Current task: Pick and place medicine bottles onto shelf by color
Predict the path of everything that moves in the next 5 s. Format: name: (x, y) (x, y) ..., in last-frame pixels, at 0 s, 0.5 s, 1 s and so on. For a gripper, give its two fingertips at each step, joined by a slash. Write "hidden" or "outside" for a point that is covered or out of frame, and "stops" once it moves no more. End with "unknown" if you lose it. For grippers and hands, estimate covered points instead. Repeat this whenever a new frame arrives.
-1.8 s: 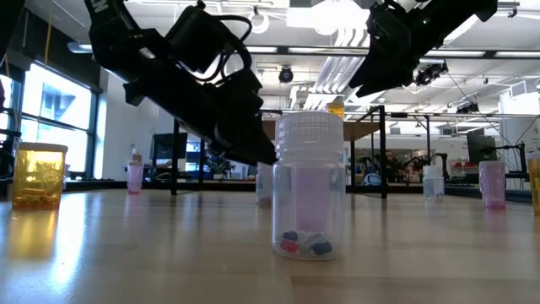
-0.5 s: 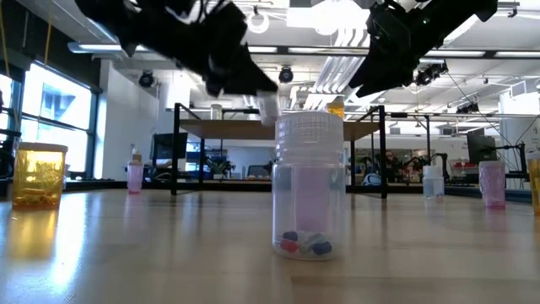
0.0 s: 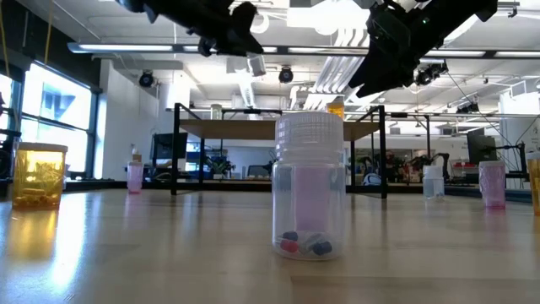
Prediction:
clear bottle with white cap: (256, 63) (255, 84) (254, 105) (254, 113) stops
robot's left gripper: (255, 56)/(262, 53) (254, 88)/(262, 86) (252, 106)/(260, 105) (252, 111)/(260, 111) (250, 113)/(261, 112) (253, 104)/(266, 102) (257, 86)/(270, 84) (266, 66)/(275, 60) (275, 73)/(282, 62) (261, 95)/(268, 84) (268, 82)/(274, 70)
robot's right gripper: (350, 87)/(357, 97) (350, 87)/(357, 97) (350, 87)/(357, 97) (350, 87)/(357, 97) (350, 87)/(357, 97) (350, 87)/(357, 97) (351, 89)/(358, 99) (356, 95)/(363, 104) (360, 93)/(368, 104) (376, 49)/(382, 67) (390, 17)/(396, 36)

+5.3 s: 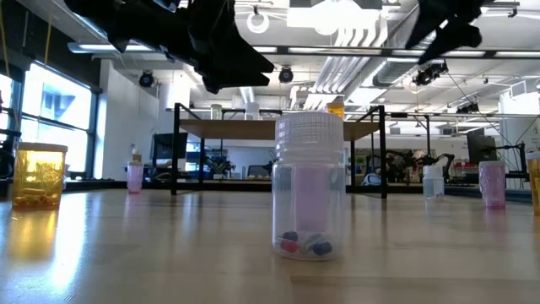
robot's left gripper: (269, 81)/(273, 69) (270, 79)/(273, 67) (270, 79)/(273, 66) (277, 61)/(279, 46) (277, 60)/(278, 43) (277, 61)/(278, 43) (277, 61)/(278, 43) (264, 83)/(259, 67) (256, 77)/(248, 60) (256, 77)/(249, 60) (258, 74)/(252, 57)
robot's right gripper: (408, 54)/(420, 68) (429, 91)/(444, 101) (444, 90)/(458, 102) (438, 85)/(453, 98) (453, 94)/(466, 103) (461, 94)/(473, 103) (470, 107)/(488, 114) (484, 135)/(507, 133) (485, 136)/(507, 135) (480, 161)/(506, 161) (477, 171)/(500, 171)

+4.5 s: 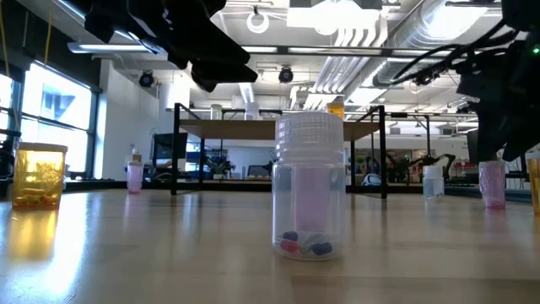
pink medicine bottle: (492, 184) (492, 184) (489, 180) (465, 156) (396, 112) (343, 85) (322, 69) (311, 73) (297, 92) (296, 111) (296, 115)
robot's left gripper: (256, 77)/(249, 60) (258, 74)/(252, 57) (258, 75)/(253, 61) (256, 90)/(254, 82) (254, 99)/(253, 92) stops
robot's right gripper: (480, 161)/(506, 161) (477, 171)/(500, 171) (480, 169)/(492, 169) (454, 141)/(464, 144) (383, 97)/(391, 103) (334, 72)/(340, 77) (318, 57)/(325, 61) (312, 33)/(319, 37) (292, 81)/(299, 83) (291, 107)/(298, 109) (291, 109)/(298, 110)

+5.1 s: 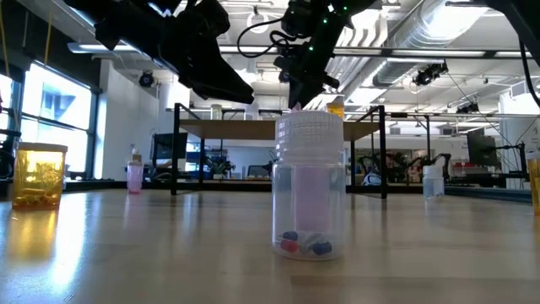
robot's left gripper: (253, 100)/(252, 94) (253, 100)/(252, 94) (250, 104)/(249, 98) (251, 104)/(250, 97) (247, 102)/(254, 97) (219, 93)/(215, 87) (152, 73)/(133, 51) (120, 72)/(98, 46) (98, 89)/(74, 70) (80, 92)/(48, 76) (46, 121)/(13, 114)
robot's right gripper: (291, 109)/(298, 110) (287, 107)/(297, 110) (291, 82)/(300, 85) (303, 83)/(308, 85) (321, 71)/(325, 73) (341, 46)/(346, 49) (364, 62)/(371, 66) (373, 80)/(380, 83) stops

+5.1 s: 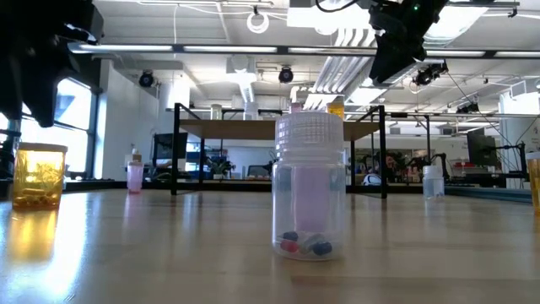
orange medicine bottle: (39, 176) (41, 176) (43, 177) (49, 175) (71, 166) (106, 156) (157, 141) (194, 117) (219, 89) (240, 64) (245, 56)
robot's left gripper: (45, 125)/(12, 118) (43, 154)/(14, 154) (59, 170)/(39, 173) (55, 171)/(39, 173) (64, 169)/(49, 168) (116, 158)/(105, 153) (167, 141)/(160, 134) (202, 114)/(199, 107) (227, 87)/(227, 81) (241, 67)/(243, 59) (246, 58)/(249, 49)
robot's right gripper: (371, 79)/(378, 83) (371, 79)/(378, 83) (371, 79)/(378, 83) (371, 79)/(378, 82) (375, 82)/(382, 85) (373, 78)/(379, 84) (364, 71)/(369, 78) (351, 62)/(356, 73) (321, 42)/(318, 60) (275, 44)/(273, 63) (254, 53)/(254, 70)

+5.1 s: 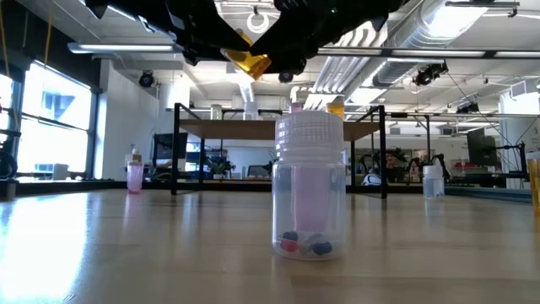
orange medicine bottle: (246, 55) (246, 55) (246, 56) (253, 50) (267, 39) (272, 26) (273, 24) (298, 20) (328, 16) (337, 61) (336, 90)
robot's left gripper: (246, 58)/(249, 50) (245, 59)/(249, 51) (245, 59)/(249, 51) (244, 61)/(249, 51) (243, 57)/(251, 46) (247, 45)/(256, 31) (249, 40)/(258, 25) (248, 42)/(257, 28) stops
robot's right gripper: (251, 53)/(252, 71) (250, 56)/(251, 70) (251, 59)/(252, 69) (255, 60)/(256, 71) (270, 50)/(272, 59) (276, 30)/(275, 42) (275, 30)/(275, 43) (286, 14)/(287, 25) (325, 28)/(330, 33) (329, 68)/(337, 74) (329, 92)/(342, 97)

